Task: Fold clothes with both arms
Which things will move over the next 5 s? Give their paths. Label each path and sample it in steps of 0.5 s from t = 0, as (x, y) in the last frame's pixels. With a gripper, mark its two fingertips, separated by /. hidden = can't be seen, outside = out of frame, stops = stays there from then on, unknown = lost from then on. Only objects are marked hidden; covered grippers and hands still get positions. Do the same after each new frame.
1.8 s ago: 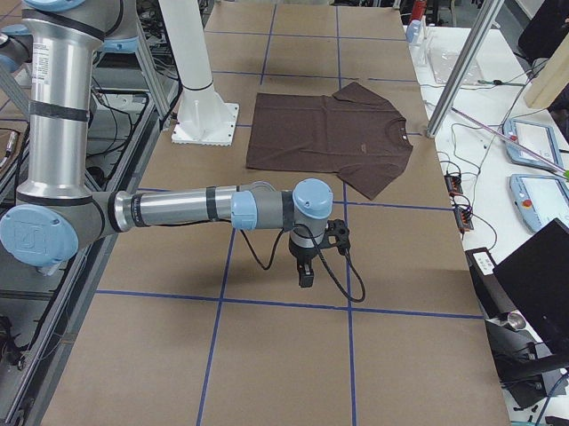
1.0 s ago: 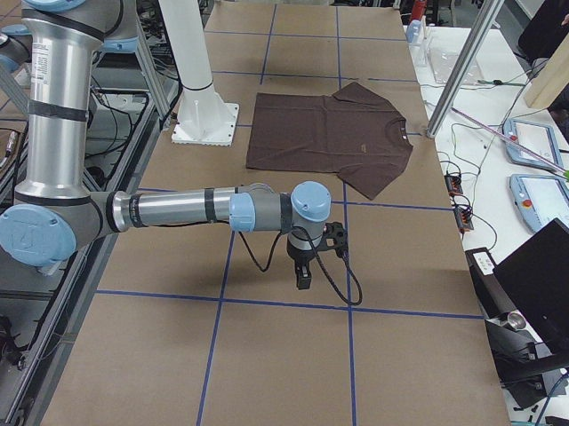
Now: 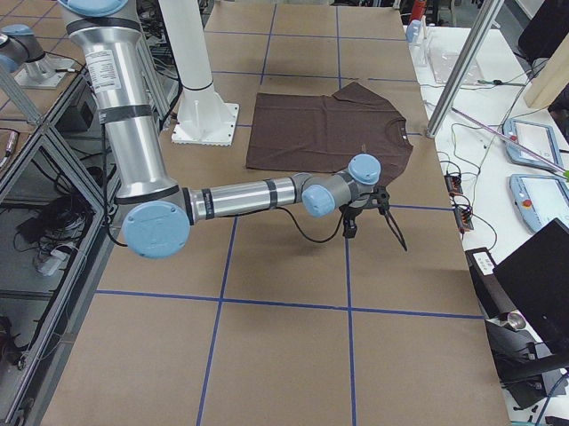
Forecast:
robot's right gripper: (341, 211)/(345, 235) (366, 194)/(365, 213) (371, 189)/(369, 205) (370, 191)/(369, 204) (373, 191)/(372, 202) (372, 194)/(371, 202) (372, 195)/(372, 196) (374, 169)/(374, 169) (375, 157)/(375, 157) (376, 157)/(376, 157) (375, 157)/(374, 162)

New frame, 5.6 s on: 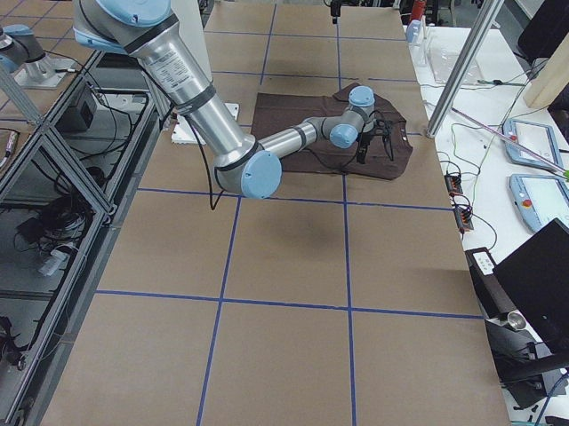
robot's left gripper: (337, 17)/(333, 23) (350, 48)/(350, 57) (359, 66)/(360, 74) (357, 76)/(358, 83) (357, 79)/(358, 86) (356, 80)/(357, 86) (355, 82)/(356, 86) (356, 84)/(356, 85) (358, 84)/(358, 85) (361, 91)/(361, 91) (362, 99)/(362, 99)
robot's right gripper: (367, 145)/(363, 163) (356, 147)/(351, 166) (354, 150)/(349, 170) (352, 151)/(347, 171) stops

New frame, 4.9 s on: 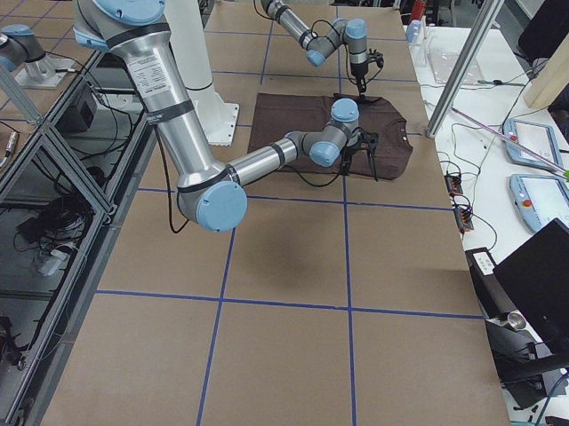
robot's left gripper: (361, 98)/(361, 98) (362, 100)/(362, 100) (364, 100)/(364, 100) (364, 98)/(365, 101) (346, 84)/(347, 89) (326, 78)/(327, 81) stops
robot's right gripper: (351, 155)/(346, 174) (351, 157)/(346, 176) (351, 157)/(346, 176) (351, 156)/(346, 175) (334, 143)/(325, 161) (281, 141)/(269, 155) (257, 156)/(246, 168) (253, 161)/(243, 171) (253, 162)/(243, 171) (249, 166)/(247, 167) (248, 163)/(248, 163)

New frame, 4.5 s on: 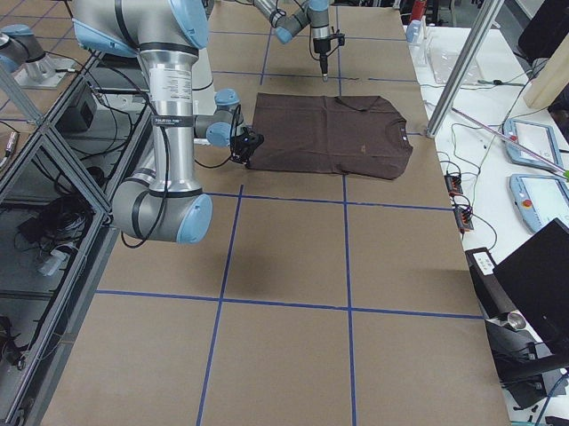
robot's left gripper: (325, 78)/(325, 82) (322, 77)/(322, 81) (295, 82)/(296, 86) (274, 85)/(275, 90) (261, 90)/(263, 95) (259, 91)/(261, 97) (258, 92)/(260, 97) (258, 94)/(259, 96) (258, 90)/(258, 90) (256, 83)/(256, 83) (255, 80)/(255, 80)
robot's right gripper: (249, 166)/(247, 167) (248, 162)/(248, 163) (248, 161)/(248, 161) (248, 161)/(248, 161) (248, 162)/(248, 162) (248, 162)/(248, 162) (248, 162)/(248, 162) (248, 162)/(248, 162) (248, 163)/(247, 163) (245, 168)/(245, 168) (238, 158)/(237, 158)

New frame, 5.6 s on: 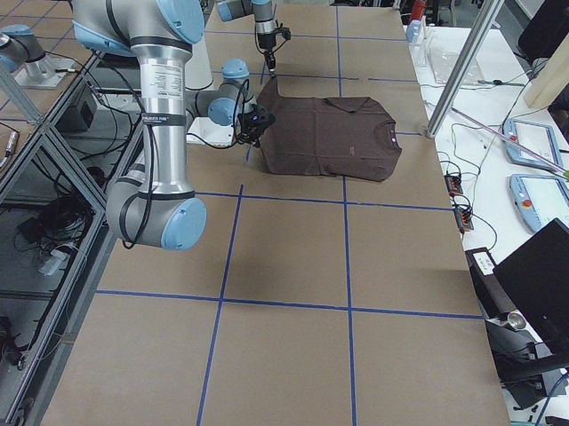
dark brown T-shirt: (327, 136) (341, 138) (347, 138) (351, 138) stops
robot's left gripper: (272, 77)/(272, 77) (317, 84)/(317, 84) (350, 86)/(350, 86) (358, 85)/(358, 86) (361, 86)/(361, 86) stops
robot's right gripper: (258, 147)/(257, 147) (305, 154)/(305, 155) (343, 168)/(343, 168) (363, 164)/(363, 165) (375, 165)/(374, 165) (379, 165)/(379, 165) (375, 171)/(373, 172) (362, 161)/(356, 168) (327, 160)/(318, 167) (323, 163)/(313, 171) (320, 168)/(310, 175)

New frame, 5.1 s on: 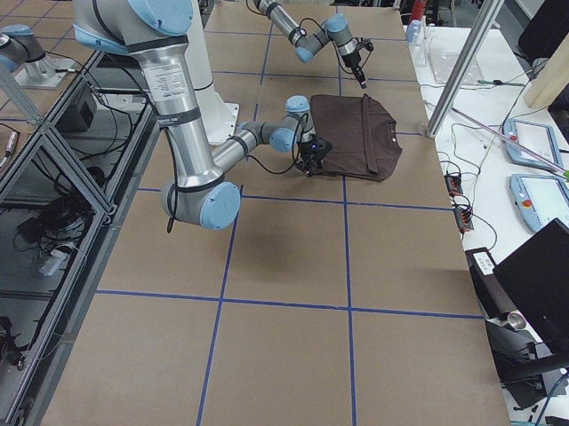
dark brown T-shirt: (353, 138) (352, 137) (351, 136) (323, 141) (293, 146) (266, 152) stops
robot's left gripper: (363, 87)/(364, 88) (363, 87)/(364, 88) (363, 87)/(364, 88) (359, 84)/(360, 85) (336, 86)/(337, 88) (307, 92)/(311, 95) (288, 98)/(292, 102) (281, 102)/(284, 106) (280, 103)/(282, 107) (281, 106)/(281, 106) (280, 101)/(280, 101)
robot's right gripper: (320, 168)/(310, 176) (316, 172)/(314, 173) (309, 162)/(309, 162) (248, 143)/(248, 144) (206, 139)/(205, 140) (237, 134)/(224, 143) (272, 130)/(256, 142) (278, 127)/(262, 140) stops

